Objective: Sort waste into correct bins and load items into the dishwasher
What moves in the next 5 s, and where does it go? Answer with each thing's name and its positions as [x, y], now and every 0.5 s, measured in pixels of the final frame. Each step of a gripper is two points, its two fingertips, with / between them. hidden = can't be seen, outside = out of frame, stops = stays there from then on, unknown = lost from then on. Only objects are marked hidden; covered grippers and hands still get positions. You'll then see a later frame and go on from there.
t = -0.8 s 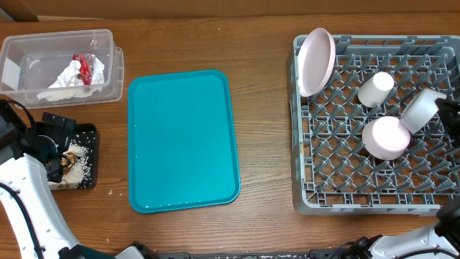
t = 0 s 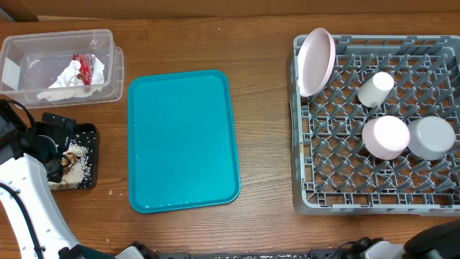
robot's left gripper: [60, 164]/[70, 126] [60, 164]/[70, 126] [60, 164]/[70, 126] [60, 164]/[70, 126] [60, 164]/[70, 126] [60, 164]/[70, 126] [60, 164]/[70, 126] [60, 164]/[70, 126] [60, 164]/[70, 126] [60, 164]/[70, 126] [58, 176]/[70, 138]
robot's right gripper: outside [412, 123]/[424, 146] [383, 146]/[407, 163] [407, 174]/[448, 202] [349, 123]/[391, 105] [307, 156]/[343, 129] [305, 161]/[341, 139] [314, 155]/[352, 141] [329, 148]/[368, 142] stops

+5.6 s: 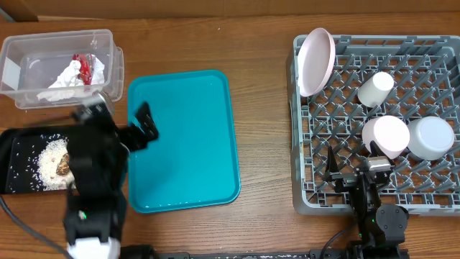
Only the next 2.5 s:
robot's left gripper: [107, 114]/[145, 104] [121, 143]/[160, 141] [125, 152]/[163, 151] stops

